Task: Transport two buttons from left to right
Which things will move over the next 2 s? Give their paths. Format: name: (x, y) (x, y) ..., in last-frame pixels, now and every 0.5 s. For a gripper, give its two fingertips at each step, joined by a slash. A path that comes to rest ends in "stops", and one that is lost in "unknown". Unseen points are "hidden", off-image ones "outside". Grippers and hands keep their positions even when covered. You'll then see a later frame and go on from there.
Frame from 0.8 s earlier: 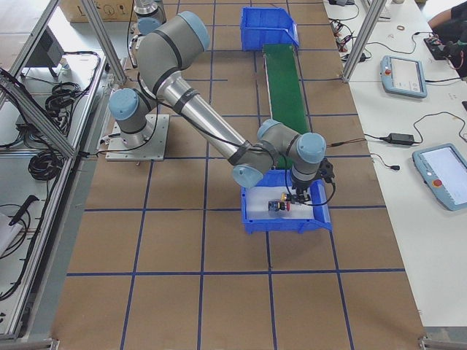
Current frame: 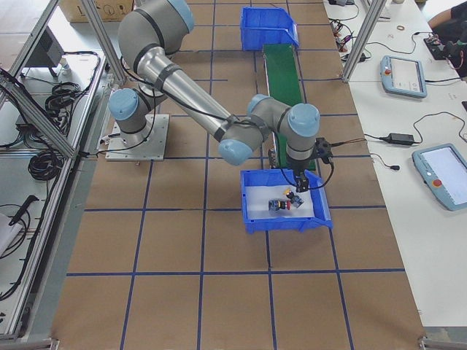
robot's right gripper: (291, 169)/(299, 190) (283, 136)/(288, 157) (281, 87)/(285, 104) (269, 48)/(271, 63) (263, 42)/(264, 56)

